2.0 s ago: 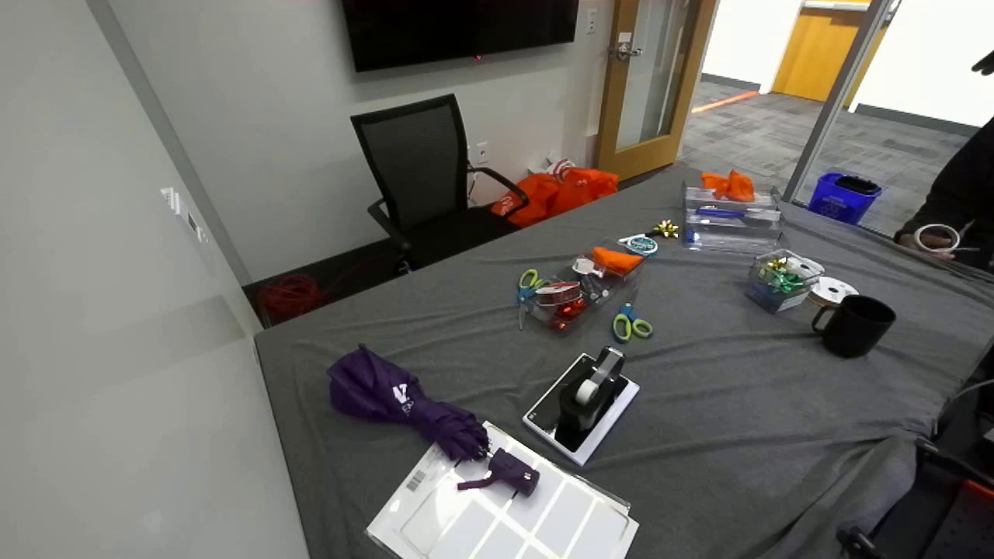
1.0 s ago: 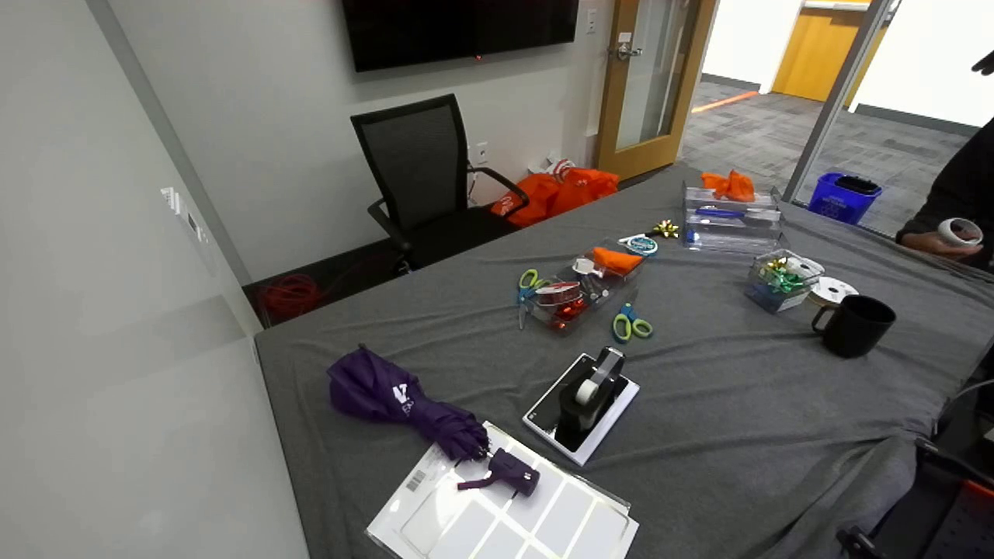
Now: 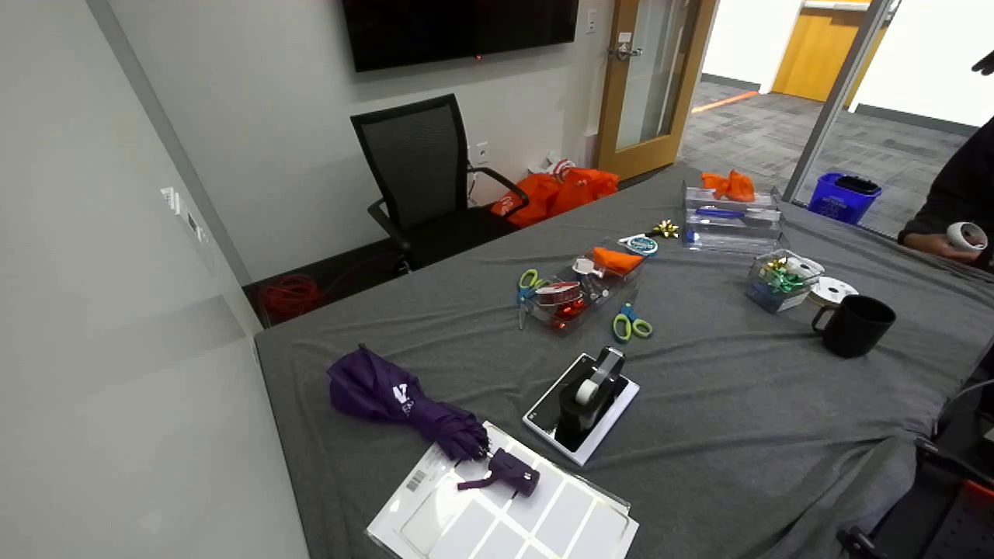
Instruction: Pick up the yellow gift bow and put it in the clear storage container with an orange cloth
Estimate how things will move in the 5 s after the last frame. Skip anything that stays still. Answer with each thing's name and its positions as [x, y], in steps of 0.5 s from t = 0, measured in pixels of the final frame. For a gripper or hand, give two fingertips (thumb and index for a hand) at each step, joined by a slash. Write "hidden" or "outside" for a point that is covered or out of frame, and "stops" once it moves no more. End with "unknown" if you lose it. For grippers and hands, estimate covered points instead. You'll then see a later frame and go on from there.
human hand: [966, 236]/[977, 255] [967, 236]/[977, 255] [967, 236]/[977, 255] [975, 234]/[982, 253] [991, 203]/[992, 216] outside outside [980, 181]/[984, 199] [977, 194]/[973, 215] [963, 206]/[960, 227] outside
gripper: outside outside outside outside outside outside outside [982, 159]/[958, 171] [915, 155]/[882, 161] [884, 174]/[850, 182] [865, 170]/[832, 179]

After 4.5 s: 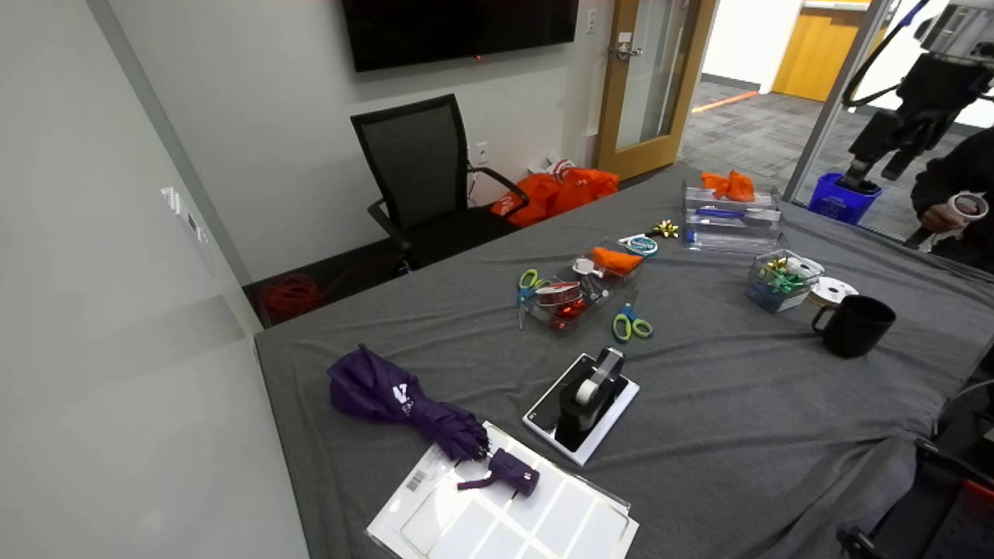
human hand: [963, 206]/[960, 227] outside outside outside outside outside outside outside outside [975, 171]/[968, 189] [967, 179]/[958, 199]
gripper: [887, 175]/[852, 182] [865, 171]/[832, 179] [861, 177]/[831, 186] [833, 207]/[808, 213] [808, 219]/[781, 225] [800, 227]/[784, 232] [806, 234]/[805, 234] [805, 234]/[805, 234] [809, 235]/[800, 239] [808, 247]/[797, 251] [794, 257]/[792, 258]

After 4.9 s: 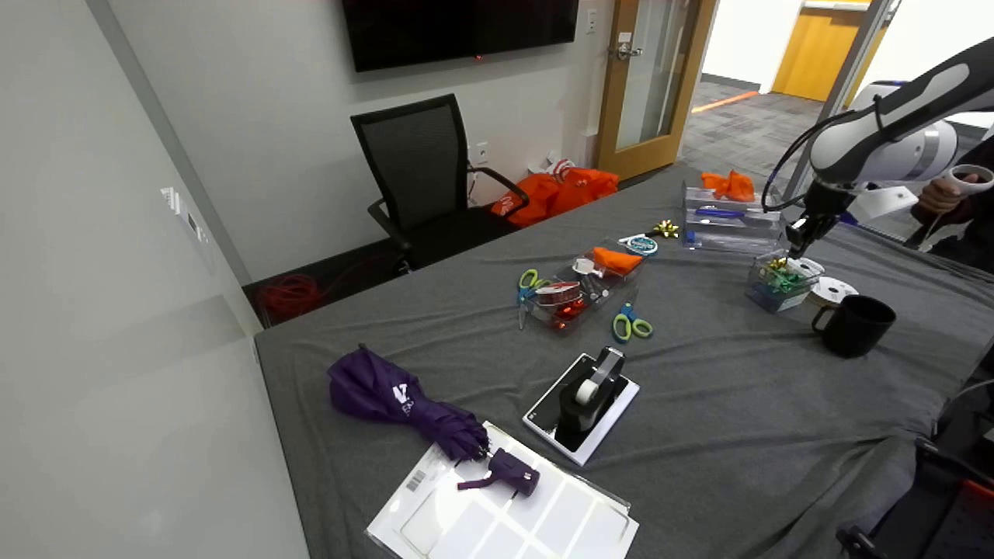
gripper: [796, 255]/[794, 256] [795, 259]/[785, 263] [788, 263]/[787, 263] [787, 261]/[787, 261] [784, 251]/[784, 251] [791, 243]/[785, 245] [803, 248]/[781, 254] [802, 253]/[776, 260] [789, 260]/[777, 263] [796, 254]/[772, 261] [784, 266]/[772, 269]

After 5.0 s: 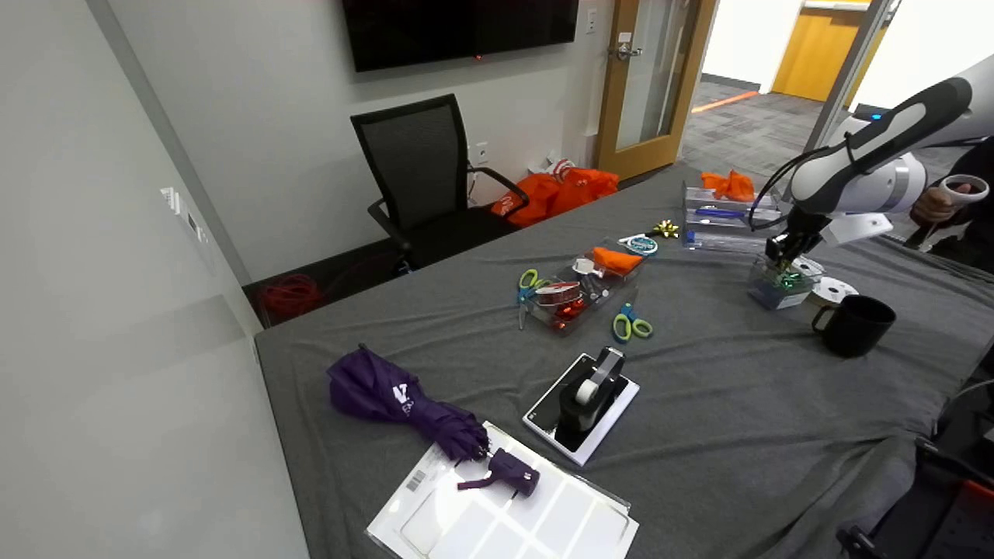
yellow-gold gift bow: [783, 269] [786, 261] [795, 244] [775, 209] [741, 188] [713, 187] [681, 205] [648, 230] [615, 256] [623, 298] [648, 334]
human hand: [963, 188]/[952, 208] [974, 153]/[972, 170] [971, 127]/[975, 142] [954, 120]/[947, 138] [975, 115]/[971, 135] [966, 123]/[961, 144] [948, 140]/[941, 162] [938, 159]/[931, 183] [927, 178]/[921, 203] [950, 161]/[945, 186] [979, 141]/[980, 164]
gripper: [784, 266]/[772, 269] [779, 263]/[778, 263] [796, 242]/[796, 242] [784, 203]/[784, 203] [738, 181]/[738, 181] [732, 180]/[732, 180] [659, 208]/[659, 208] [639, 241]/[639, 241] [619, 251]/[619, 250] [620, 261]/[611, 258] [650, 243]/[622, 238]

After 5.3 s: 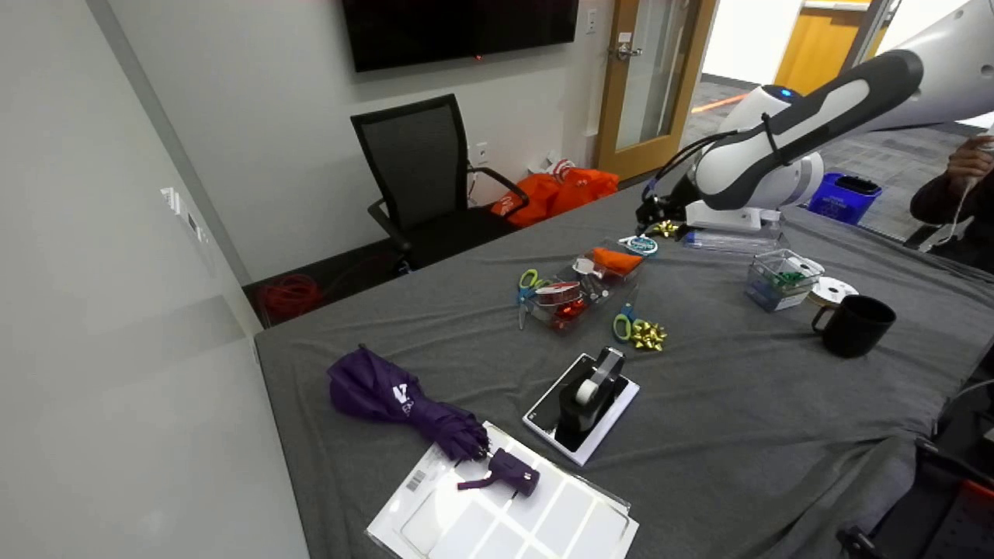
yellow-gold gift bow: [648, 335] [648, 335] [648, 335] [648, 335] [648, 335] [651, 337] [645, 314] [636, 283] [627, 251] [616, 257] [605, 269]
human hand: [988, 140]/[989, 163] [980, 159]/[983, 182] [961, 183]/[966, 206] [960, 193]/[960, 218] [958, 203]/[954, 230] [970, 182]/[964, 212] [953, 157]/[949, 179] [922, 165]/[917, 188] [888, 178]/[882, 204] [897, 179]/[890, 205] [912, 177]/[903, 204]
gripper: [674, 236]/[640, 233] [678, 259]/[647, 258] [689, 294]/[656, 293] [681, 315]/[645, 316] [674, 326]/[640, 330] [660, 331]/[645, 333] [651, 310]/[650, 310] [643, 255]/[642, 255] [634, 242]/[633, 242] [623, 260]/[622, 260] [614, 270]/[613, 270]

